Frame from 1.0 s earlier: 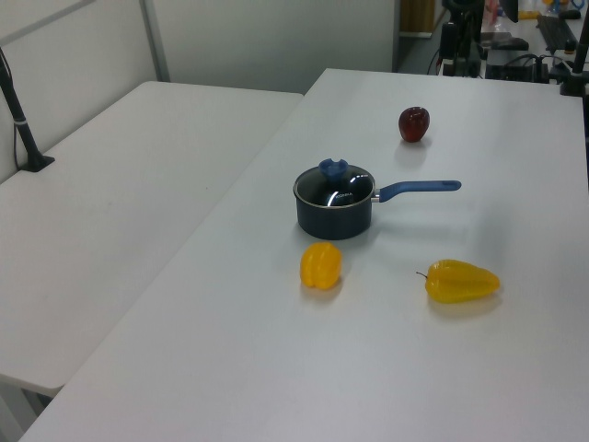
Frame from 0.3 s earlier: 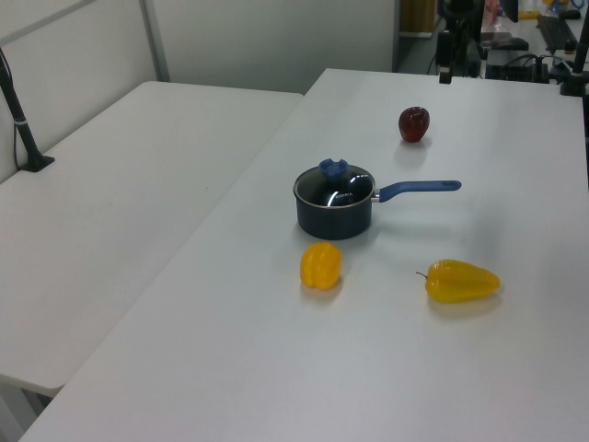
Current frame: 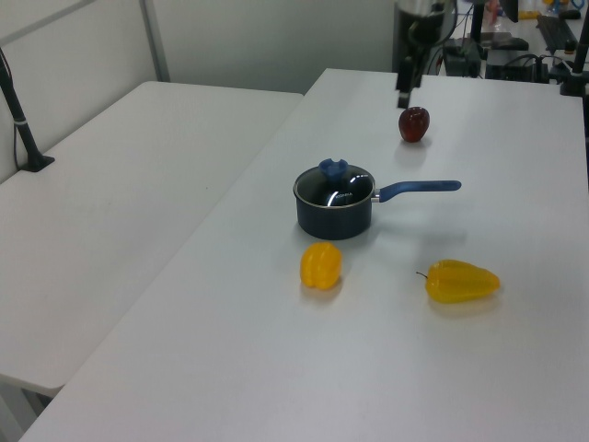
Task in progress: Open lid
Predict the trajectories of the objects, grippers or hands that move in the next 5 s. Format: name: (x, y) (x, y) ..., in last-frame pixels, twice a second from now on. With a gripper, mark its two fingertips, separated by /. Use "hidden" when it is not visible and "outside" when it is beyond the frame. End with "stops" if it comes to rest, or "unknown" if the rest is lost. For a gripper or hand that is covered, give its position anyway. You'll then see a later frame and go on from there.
glass lid with blue knob: (334, 184) (334, 184) (333, 184) (333, 184) (333, 184) (333, 184) (333, 184) (332, 182) (343, 163) (380, 147) (415, 154)
gripper: (412, 89)/(400, 108) (362, 127)/(350, 147) (345, 151)/(333, 171) (342, 148)/(331, 168) (340, 153)/(332, 174) (332, 159)/(326, 175) (332, 159)/(326, 175) (331, 160)/(326, 173) (336, 137)/(330, 150) (391, 116)/(383, 127) (416, 135)/(407, 145)

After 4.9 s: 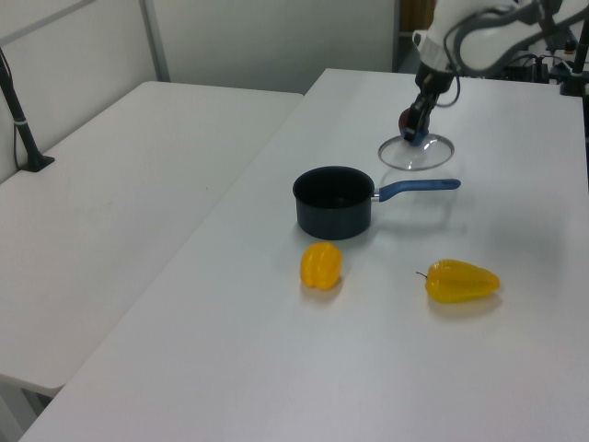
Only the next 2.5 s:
glass lid with blue knob: (416, 150) (408, 176) (404, 181) stops
gripper: (417, 130)/(408, 140) (410, 156)/(401, 167) (406, 158)/(396, 172) (402, 123)/(389, 140) (420, 84)/(412, 103) unknown

